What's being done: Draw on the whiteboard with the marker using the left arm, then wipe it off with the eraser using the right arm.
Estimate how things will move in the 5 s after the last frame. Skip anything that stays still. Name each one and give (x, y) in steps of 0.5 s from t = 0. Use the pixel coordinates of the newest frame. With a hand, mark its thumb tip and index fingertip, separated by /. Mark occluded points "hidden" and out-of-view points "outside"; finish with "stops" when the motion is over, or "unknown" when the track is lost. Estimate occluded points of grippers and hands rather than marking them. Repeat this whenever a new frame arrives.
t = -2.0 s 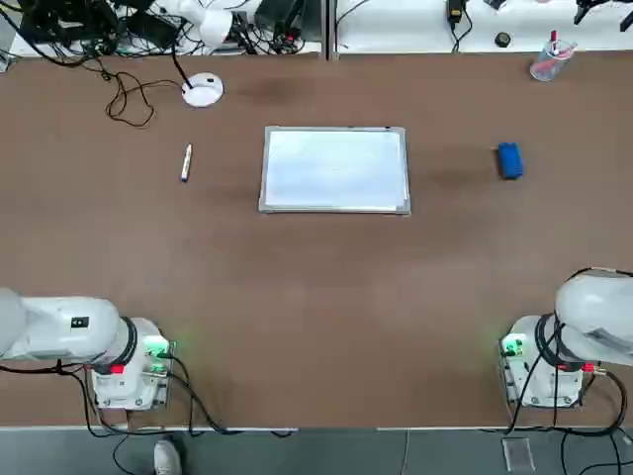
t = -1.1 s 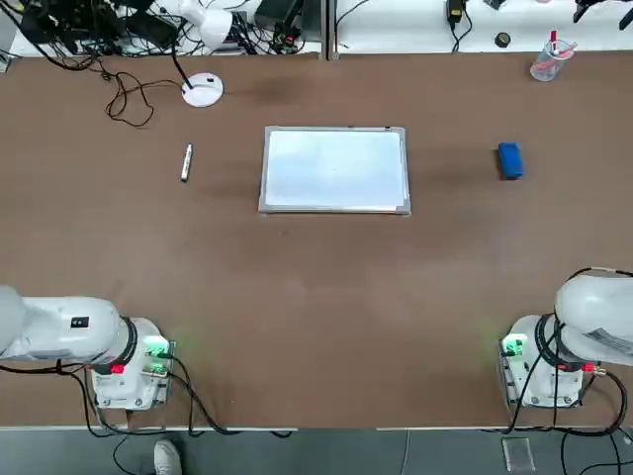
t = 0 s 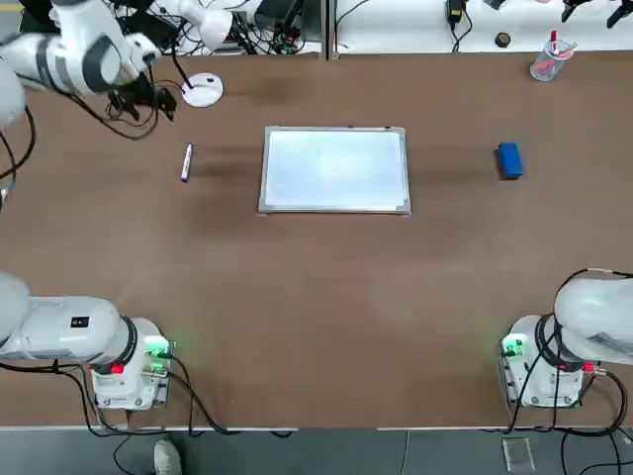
white marker pen: (186, 162) (186, 162) (186, 162) (186, 162) (186, 162) (186, 162) (186, 160) (192, 149) (217, 124) (255, 120) (303, 121)
left robot hand: (172, 120)/(136, 120) (184, 143)/(153, 144) (194, 158)/(169, 159) (196, 164)/(175, 164) (195, 167)/(179, 167) (192, 168)/(182, 168) (191, 165)/(181, 165) (197, 153)/(187, 153) (222, 126)/(211, 125) (261, 115)/(251, 121) (307, 115)/(301, 124)

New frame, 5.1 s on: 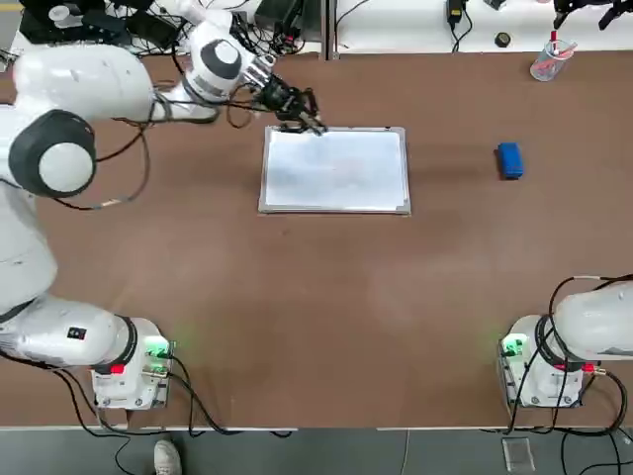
white marker pen: (313, 122) (343, 132) (351, 141) (353, 148) (353, 152) (352, 154) (350, 154) (348, 152) (345, 151) (341, 151) (335, 151)
left robot hand: (316, 115)/(311, 125) (347, 130)/(339, 131) (354, 140)/(346, 139) (356, 148)/(348, 146) (356, 152)/(348, 150) (355, 153)/(347, 152) (353, 153)/(345, 152) (351, 152)/(343, 150) (348, 151)/(340, 149) (344, 150)/(336, 149) (339, 150)/(331, 149)

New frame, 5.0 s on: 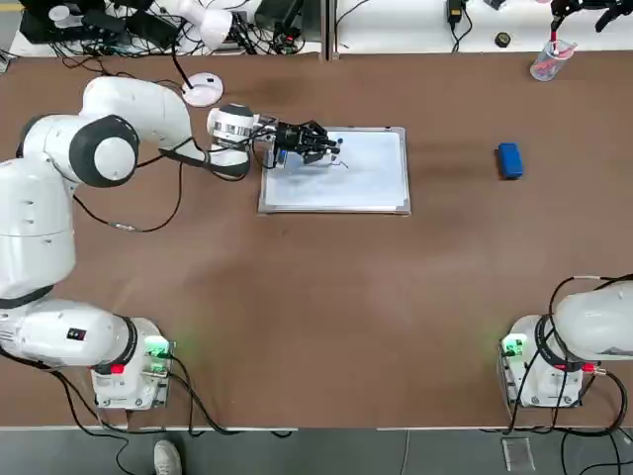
white marker pen: (335, 151) (334, 148) (332, 133) (322, 117) (282, 113) (243, 109) (202, 111) (178, 125) (174, 145) (177, 156) (176, 159)
left robot hand: (339, 150)/(331, 149) (338, 146)/(331, 145) (336, 131)/(328, 130) (327, 115)/(318, 114) (289, 109)/(278, 110) (252, 103)/(239, 106) (209, 108)/(197, 110) (185, 123)/(173, 124) (181, 145)/(169, 145) (183, 157)/(171, 157) (183, 161)/(170, 161)
right robot hand: (554, 30)/(598, 31) (553, 31)/(598, 32) (550, 38)/(594, 38) (547, 47)/(589, 45) (540, 63)/(579, 60) (533, 80)/(570, 74) (527, 97)/(561, 90) (522, 112)/(552, 105) (515, 131)/(544, 123) (513, 143)/(541, 136) (511, 145)/(539, 139)

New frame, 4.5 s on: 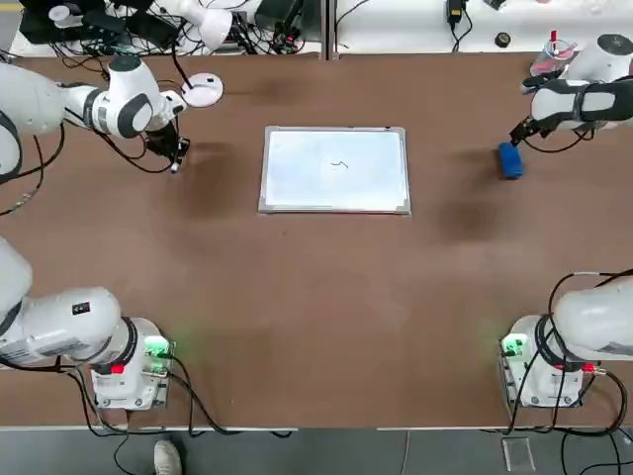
left robot hand: (183, 157)/(171, 157) (183, 161)/(170, 161) (182, 166)/(169, 164) (185, 166)/(165, 163) (185, 146)/(155, 144) (170, 108)/(137, 106) (145, 75)/(110, 73) (121, 42)/(83, 40) (117, 40)/(79, 38) (112, 45)/(72, 43) (107, 52)/(65, 48)
right robot hand: (513, 143)/(541, 136) (511, 145)/(539, 139) (508, 147)/(537, 142) (505, 149)/(534, 145) (502, 152)/(530, 148) (500, 154)/(528, 151) (500, 154)/(526, 151) stops

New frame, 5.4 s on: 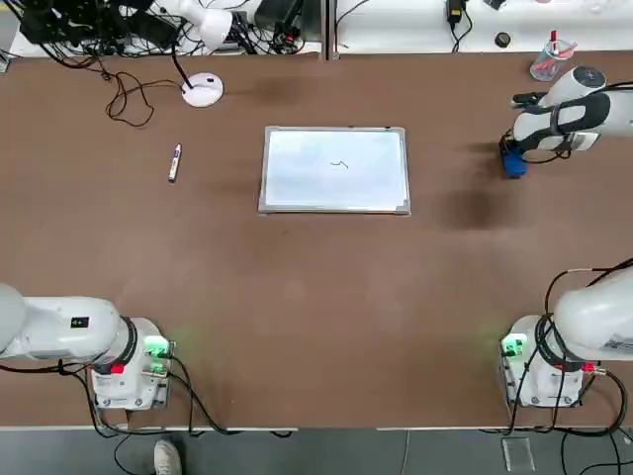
blue eraser: (513, 159) (476, 151) (439, 143) (409, 140) (391, 147) (373, 153) (362, 160) (362, 165) (357, 166) (347, 168) (335, 171)
left robot hand: (107, 53)/(65, 49) (110, 54)/(69, 50) (113, 55)/(73, 51) (114, 55)/(75, 51) (113, 55)/(73, 51) (112, 54)/(72, 50) (111, 53)/(71, 49) (111, 53)/(71, 49) (114, 53)/(74, 49) (122, 50)/(82, 47) (129, 47)/(90, 44)
right robot hand: (502, 154)/(522, 151) (466, 144)/(486, 143) (429, 135)/(449, 135) (399, 131)/(420, 132) (381, 137)/(402, 139) (363, 143)/(384, 146) (352, 150)/(373, 153) (352, 155)/(372, 158) (347, 155)/(368, 159) (337, 157)/(358, 161) (325, 160)/(347, 165)

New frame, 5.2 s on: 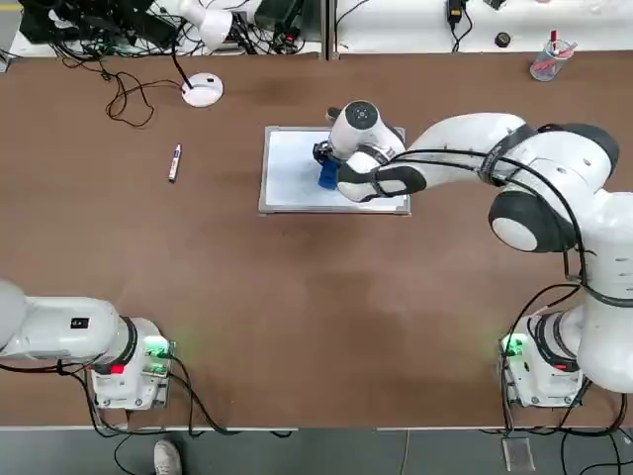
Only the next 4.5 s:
blue eraser: (330, 172) (329, 171) (342, 155) (355, 146) (365, 144) (367, 148) (366, 156) (358, 162) (340, 169) (325, 175)
left robot hand: (133, 46)/(93, 44) (133, 46)/(93, 44) (133, 46)/(93, 44) (130, 46)/(91, 44) (123, 46)/(83, 44) (118, 46)/(78, 44) stops
right robot hand: (320, 161)/(342, 166) (319, 160)/(341, 165) (333, 144)/(354, 149) (346, 134)/(367, 140) (355, 133)/(376, 137) (357, 138)/(378, 141) (356, 146)/(377, 149) (348, 153)/(369, 156) (330, 160)/(351, 163) (316, 165)/(337, 169)

